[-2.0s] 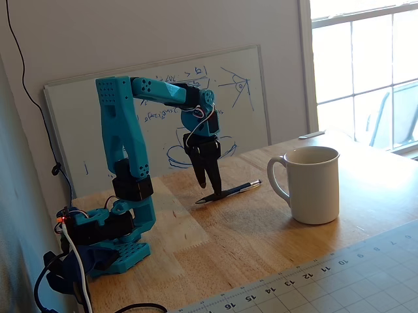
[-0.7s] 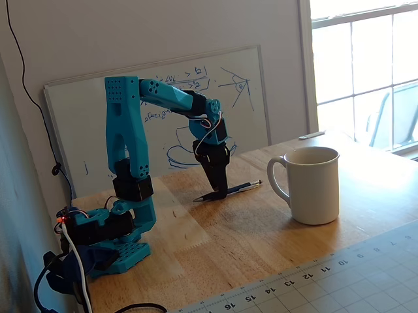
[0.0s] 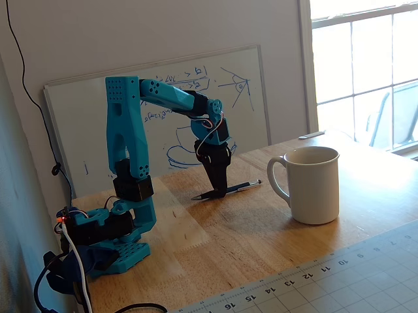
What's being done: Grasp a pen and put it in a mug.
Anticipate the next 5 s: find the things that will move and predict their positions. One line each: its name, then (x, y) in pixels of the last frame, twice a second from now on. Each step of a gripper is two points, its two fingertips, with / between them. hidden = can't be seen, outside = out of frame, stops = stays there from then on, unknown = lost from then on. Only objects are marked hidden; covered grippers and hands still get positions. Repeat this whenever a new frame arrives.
blue and silver pen: (227, 190) (229, 192) (229, 192) (229, 192) (230, 191) (230, 190) (230, 190) (231, 190) (231, 191) (237, 135) (243, 78)
gripper: (219, 193)/(223, 196) (232, 178)/(236, 182) (232, 174)/(236, 178) (221, 187)/(226, 191) (221, 187)/(226, 191) (225, 186)/(230, 190) (225, 187)/(229, 191) (227, 194)/(230, 197) (227, 195)/(229, 196) (236, 147)/(238, 149) (242, 87)/(246, 87)

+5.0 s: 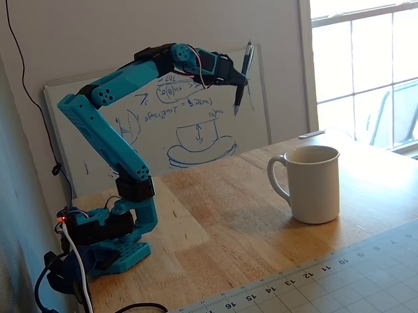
blue and silver pen: (243, 78) (283, 84) (324, 90) (326, 113) (319, 140) (312, 167) (310, 172) stops
gripper: (242, 87)/(246, 87) (297, 43)/(301, 42) (335, 90)/(338, 91) (326, 105)/(328, 106) (318, 108)/(321, 109) (317, 109)/(322, 110) (296, 99)/(300, 93) (253, 144)/(260, 135) (214, 174)/(215, 173) (209, 197)/(210, 196) (207, 217)/(208, 216)

